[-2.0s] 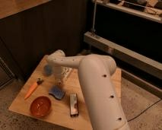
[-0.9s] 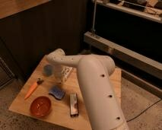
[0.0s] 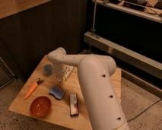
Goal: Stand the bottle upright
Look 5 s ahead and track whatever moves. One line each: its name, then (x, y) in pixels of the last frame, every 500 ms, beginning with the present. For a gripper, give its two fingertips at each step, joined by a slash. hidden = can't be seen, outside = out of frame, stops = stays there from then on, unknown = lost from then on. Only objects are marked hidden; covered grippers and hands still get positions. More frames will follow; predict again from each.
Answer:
robot's right gripper: (62, 82)/(56, 80) (62, 82)/(56, 80) (62, 81)/(56, 78) (61, 80)/(56, 77) (61, 80)/(56, 77) (60, 79)/(55, 76) (59, 77)/(54, 74) (59, 77)/(53, 73) (59, 76)/(53, 72) (58, 75)/(53, 71) (58, 74)/(52, 71)

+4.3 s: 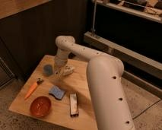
robot's right gripper: (59, 76)/(53, 72) (58, 75)/(53, 71) (58, 74)/(52, 70) (57, 74)/(52, 70) (57, 73)/(52, 69) (57, 73)/(52, 69) (57, 72)/(52, 68) (57, 72)/(52, 68) (58, 71)/(53, 67) (58, 71)/(53, 66) (59, 70)/(54, 65)

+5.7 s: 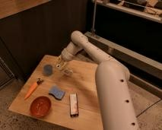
clear plastic bottle: (65, 70) (64, 70) (65, 69) (65, 69) (65, 68) stops
robot's right gripper: (59, 70)/(54, 65) (59, 70)/(54, 64) (59, 69)/(55, 63) (59, 67)/(56, 61) (60, 67)/(57, 61) (61, 66)/(59, 60) (62, 65)/(60, 59) (61, 64)/(59, 58) (60, 64)/(59, 57) (61, 64)/(60, 58) (62, 67)/(60, 54)

